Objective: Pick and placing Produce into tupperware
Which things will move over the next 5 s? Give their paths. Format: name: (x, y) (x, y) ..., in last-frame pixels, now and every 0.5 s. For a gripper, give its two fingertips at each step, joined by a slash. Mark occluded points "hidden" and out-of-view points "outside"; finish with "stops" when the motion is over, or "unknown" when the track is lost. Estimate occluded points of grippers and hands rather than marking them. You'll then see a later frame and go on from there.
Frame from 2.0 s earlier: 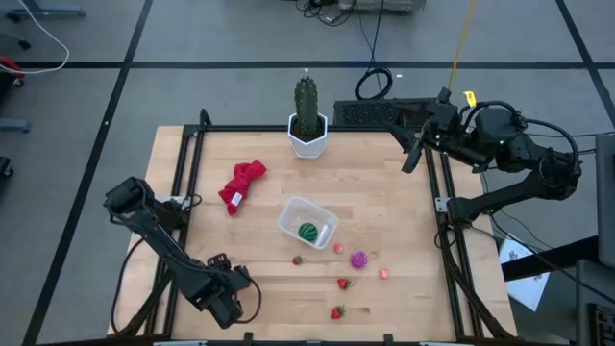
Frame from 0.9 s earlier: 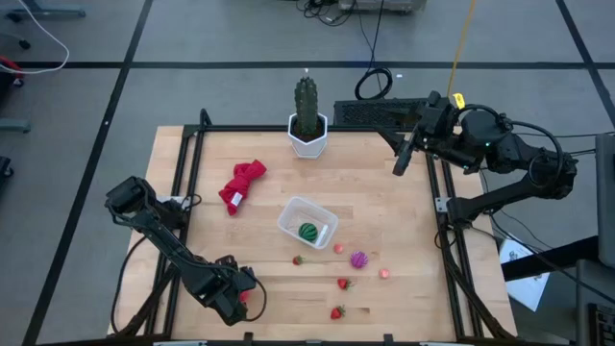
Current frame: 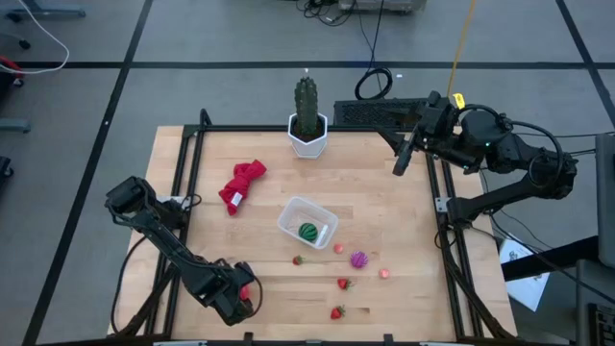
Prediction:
robot's left gripper: (235, 282)/(247, 304) (234, 285)/(250, 304) (235, 284)/(251, 303) (233, 287)/(251, 303) (233, 292)/(255, 303) (235, 286)/(258, 293) stops

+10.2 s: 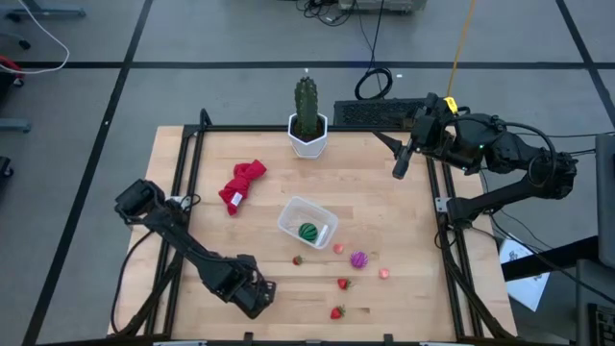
robot's left gripper: (245, 291)/(260, 294) (237, 285)/(254, 288) (238, 279)/(254, 283) (245, 276)/(255, 288) (249, 276)/(258, 289) (249, 280)/(260, 292) (246, 276)/(263, 294) (250, 279)/(266, 297) (248, 282)/(264, 300) (249, 280)/(265, 299) (253, 277)/(269, 297)

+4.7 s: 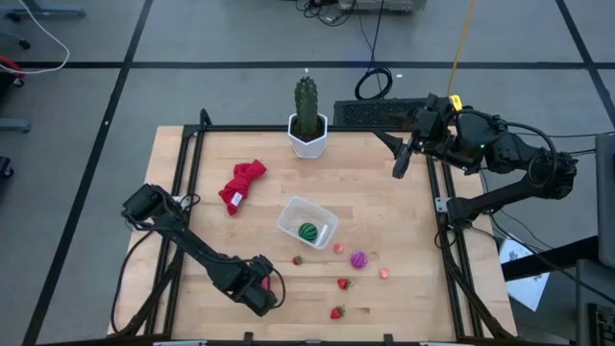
red toy fruit: (262, 284) (265, 283) (265, 283) hidden hidden (256, 270) (270, 234) (297, 210) (297, 215) stops
robot's left gripper: (251, 277)/(267, 296) (253, 279)/(269, 299) (252, 280)/(268, 299) (254, 282)/(264, 294) (255, 283)/(265, 293) (259, 263)/(269, 273) (276, 224)/(285, 234) (300, 204)/(307, 216) stops

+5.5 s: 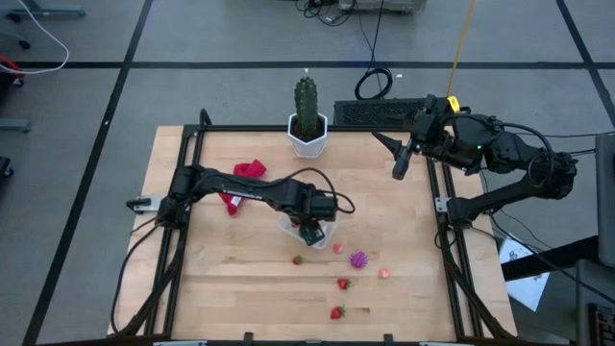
robot's left gripper: (303, 213)/(310, 225) (300, 213)/(306, 226) (299, 212)/(307, 226) (299, 210)/(308, 227) (299, 204)/(309, 221) (252, 226)/(266, 244) (244, 258)/(258, 273) stops
robot's right gripper: (373, 131)/(380, 117) (373, 131)/(380, 117) (373, 131)/(380, 117) (373, 131)/(380, 117) (373, 131)/(380, 117) (370, 151)/(374, 137) (361, 221)/(359, 207) (371, 254)/(368, 241) (371, 255)/(369, 243) (372, 262)/(368, 237) (377, 273)/(371, 249)

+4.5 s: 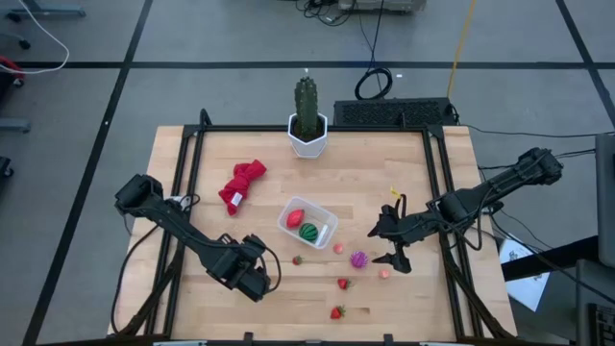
robot's right gripper: (372, 262)/(368, 237) (377, 273)/(371, 249) (368, 267)/(364, 243) (362, 270)/(358, 246) (362, 268)/(361, 244) (360, 276)/(359, 253) stops

